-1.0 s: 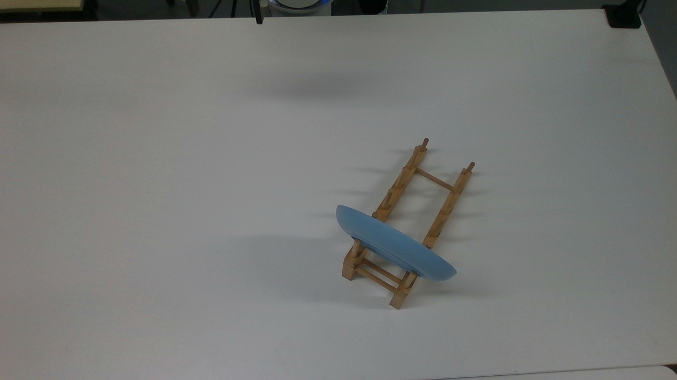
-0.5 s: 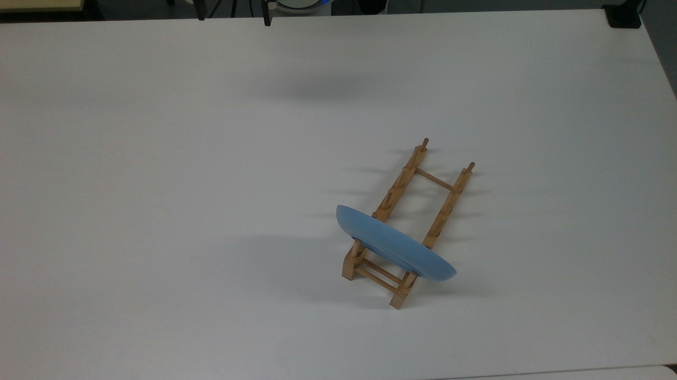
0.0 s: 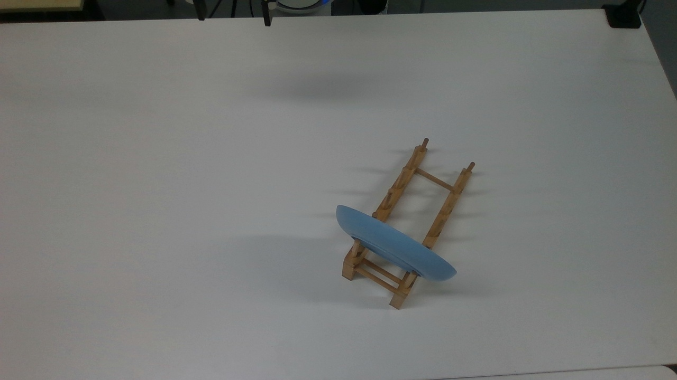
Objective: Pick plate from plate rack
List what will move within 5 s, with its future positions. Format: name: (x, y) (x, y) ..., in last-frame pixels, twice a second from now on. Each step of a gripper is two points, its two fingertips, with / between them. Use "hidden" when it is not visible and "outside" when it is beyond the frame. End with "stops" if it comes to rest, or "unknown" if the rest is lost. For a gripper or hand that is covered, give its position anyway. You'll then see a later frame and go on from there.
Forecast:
blue plate: (396, 243) (396, 243) (396, 243) (396, 243) (396, 243) (396, 243) (396, 243) (396, 243) (396, 243) (403, 255) (407, 254)
gripper: (206, 19)/(266, 24) (210, 20)/(270, 25) (214, 29)/(273, 33) (213, 38)/(273, 33) (213, 36)/(272, 25) (233, 75)/(299, 67) (309, 166)/(373, 162) (321, 202)/(383, 203) (327, 221)/(373, 222) (343, 226)/(352, 226) (343, 222)/(347, 222)

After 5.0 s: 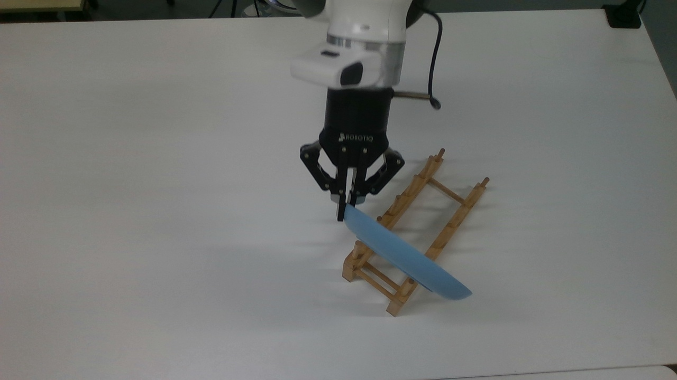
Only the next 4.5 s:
blue plate: (407, 253) (354, 205) (288, 119) (214, 83) (199, 125) (198, 138) stops
gripper: (342, 220)/(347, 220) (297, 173)/(302, 174) (228, 92)/(233, 92) (156, 71)/(160, 70) (150, 119)/(153, 118) (152, 138)/(155, 137) (122, 140)/(157, 138) (122, 79)/(174, 87) (178, 12)/(232, 27) (211, 29)/(271, 43)

